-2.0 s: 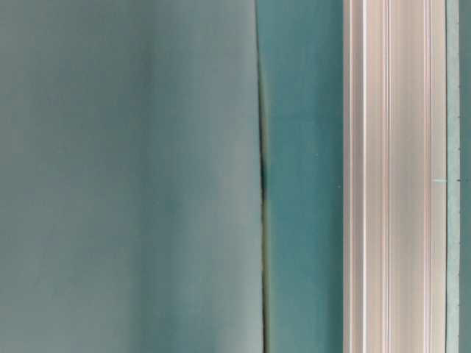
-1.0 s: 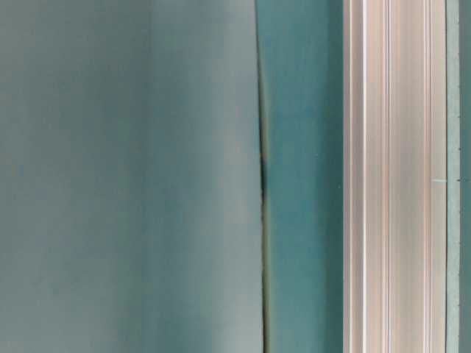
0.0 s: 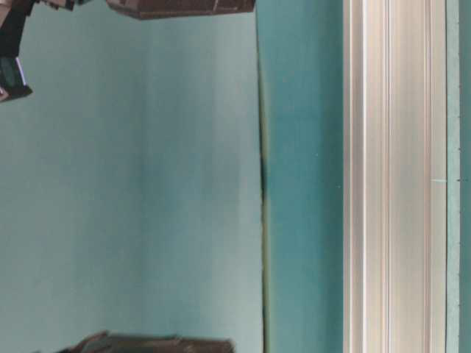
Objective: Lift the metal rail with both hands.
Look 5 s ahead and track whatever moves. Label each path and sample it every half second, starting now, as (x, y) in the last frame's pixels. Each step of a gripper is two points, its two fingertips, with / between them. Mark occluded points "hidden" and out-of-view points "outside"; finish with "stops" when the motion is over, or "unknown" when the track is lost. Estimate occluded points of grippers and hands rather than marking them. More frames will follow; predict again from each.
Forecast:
silver metal rail: (395, 179) (395, 179) (395, 179) (395, 179) (395, 179) (395, 179) (395, 179) (395, 179) (347, 179) (288, 180) (222, 181)
left gripper: (233, 348)/(254, 352) (242, 339)/(264, 352) (258, 326)/(284, 350) (299, 327)/(333, 352) (346, 325)/(386, 350) (393, 327)/(441, 352) (405, 331)/(448, 352) (410, 336)/(444, 352) (357, 342)/(387, 352) (291, 348)/(317, 352) (220, 352)/(244, 352)
right gripper: (255, 3)/(281, 0) (259, 19)/(286, 0) (263, 32)/(291, 6) (292, 26)/(325, 1) (341, 27)/(377, 1) (388, 27)/(431, 0) (400, 24)/(439, 1) (405, 19)/(437, 1) (358, 17)/(387, 1) (298, 14)/(326, 0) (252, 12)/(278, 0)

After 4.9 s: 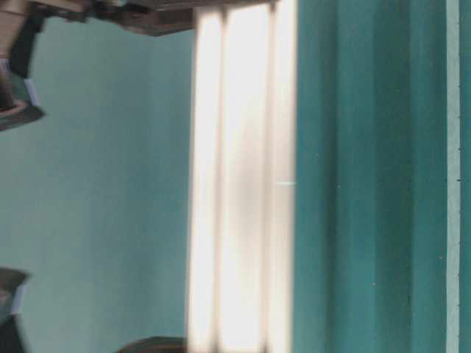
silver metal rail: (242, 181) (152, 180) (62, 179) hidden hidden hidden hidden hidden (142, 180) (241, 181) (306, 181)
left gripper: (239, 352)/(263, 352) (152, 352)/(174, 352) (66, 352)/(84, 352) outside outside outside outside outside (164, 335)/(180, 348) (260, 333)/(282, 347) (322, 333)/(349, 348)
right gripper: (252, 12)/(278, 0) outside outside outside outside outside outside outside (153, 21)/(171, 4) (247, 26)/(268, 11) (310, 27)/(335, 11)

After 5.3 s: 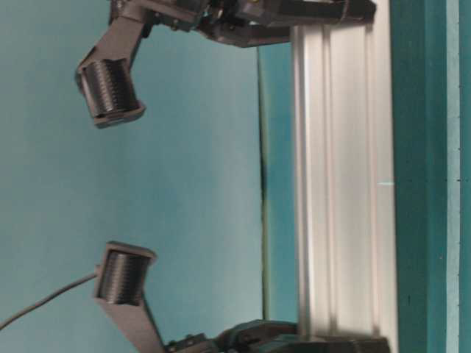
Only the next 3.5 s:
silver metal rail: (344, 182) (372, 180) (391, 179) (395, 179) stops
left gripper: (359, 333)/(389, 348) (385, 333)/(416, 348) (403, 332)/(435, 348) (407, 332)/(439, 347) (397, 334)/(430, 348) (370, 336)/(406, 350) (344, 339)/(383, 352) (327, 341)/(368, 352)
right gripper: (347, 27)/(375, 11) (375, 24)/(405, 7) (397, 23)/(427, 6) (403, 24)/(434, 7) (394, 24)/(427, 7) (371, 28)/(409, 8) (348, 32)/(390, 10) (334, 34)/(379, 10)

